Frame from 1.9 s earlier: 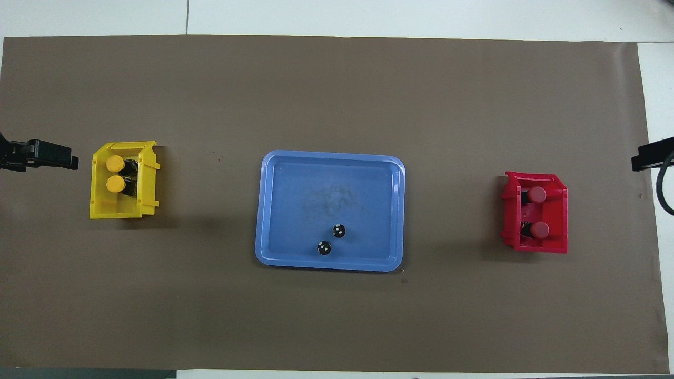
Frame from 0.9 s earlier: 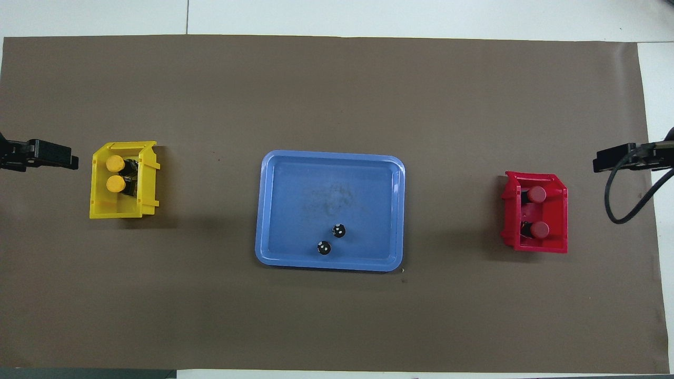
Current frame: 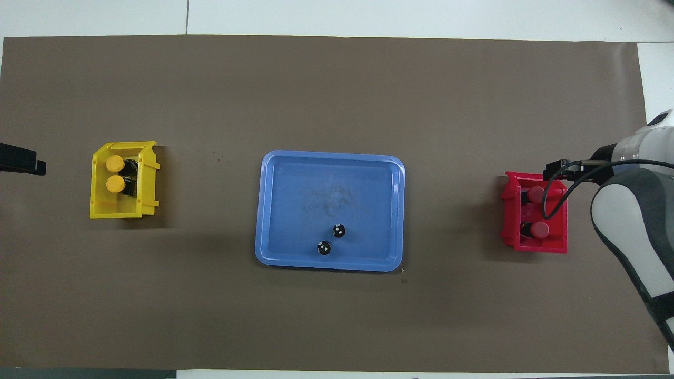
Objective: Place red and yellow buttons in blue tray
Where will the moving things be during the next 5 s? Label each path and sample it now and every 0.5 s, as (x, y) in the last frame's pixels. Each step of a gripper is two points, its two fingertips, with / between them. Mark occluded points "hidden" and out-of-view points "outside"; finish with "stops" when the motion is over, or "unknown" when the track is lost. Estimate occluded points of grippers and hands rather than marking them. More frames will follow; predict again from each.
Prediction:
red push button: (535, 195) (535, 195) (535, 195) (535, 195) (535, 195) (538, 190) (538, 171) (449, 150) hidden hidden hidden
robot's left gripper: (37, 168)/outside (31, 172)/outside (33, 181)/outside (35, 181)/outside (34, 181)/outside (42, 173)/outside (101, 161)/(58, 164) (125, 158)/(93, 160) (128, 162)/(98, 164) (130, 159)/(101, 161) (125, 160)/(108, 161)
robot's right gripper: (573, 176)/(545, 175) (561, 183)/(535, 181) (557, 186)/(530, 185) (552, 191)/(526, 191) (547, 192)/(529, 191) (552, 181)/(535, 181) (571, 163)/(552, 163) (471, 144)/(451, 140) (381, 169)/(363, 164) (359, 179)/(342, 174) (358, 182)/(341, 177)

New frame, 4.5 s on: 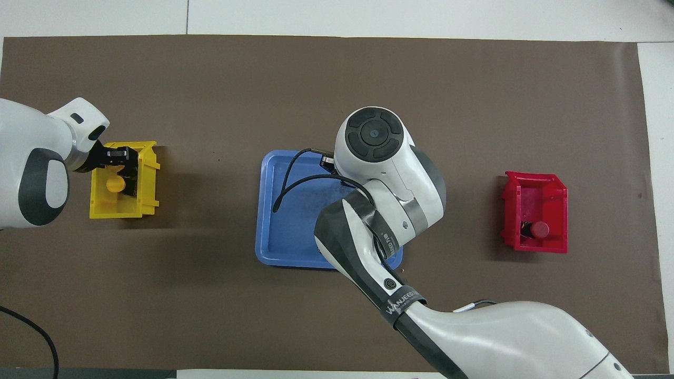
yellow push button: (120, 164) (120, 164) (97, 144) (221, 164) (294, 181) (309, 187) stops
robot's left gripper: (130, 159)/(101, 161) (125, 160)/(107, 161) (100, 140)/(80, 141) (236, 150)/(218, 155) (306, 176)/(289, 181) (312, 178)/(294, 183) (314, 175)/(275, 186) (205, 163)/(157, 167) (61, 173)/(9, 170) (84, 173)/(38, 171) (113, 176)/(84, 176)
robot's right gripper: (360, 179)/(343, 174) (357, 182)/(341, 177) (381, 159)/(348, 150) (519, 151)/(478, 143) (566, 191)/(527, 185) (575, 198)/(537, 193) (567, 221)/(532, 218) (561, 225)/(531, 225) (557, 224)/(531, 225) (553, 228)/(527, 229) (548, 226)/(531, 227)

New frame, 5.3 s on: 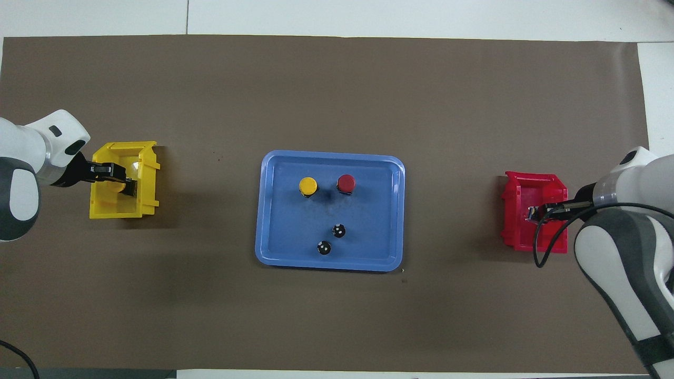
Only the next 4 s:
red push button: (541, 215) (451, 168) (397, 169) hidden (384, 194) stops
yellow push button: (120, 184) (120, 184) (154, 178) (225, 176) (269, 186) (274, 187) stops
robot's left gripper: (121, 176)/(92, 176) (125, 182)/(106, 182) (104, 160)/(84, 160) (237, 169)/(219, 172) (274, 178)/(257, 181) (278, 179)/(262, 182) (282, 181)/(250, 187) (220, 178)/(172, 182) (87, 160)/(31, 159)
robot's right gripper: (560, 211)/(541, 212) (467, 165)/(447, 164) (397, 177)/(379, 175) (396, 192)/(378, 191) (409, 183)/(374, 179) (553, 133)/(506, 117) outside/(637, 148) outside/(642, 165) outside/(635, 167)

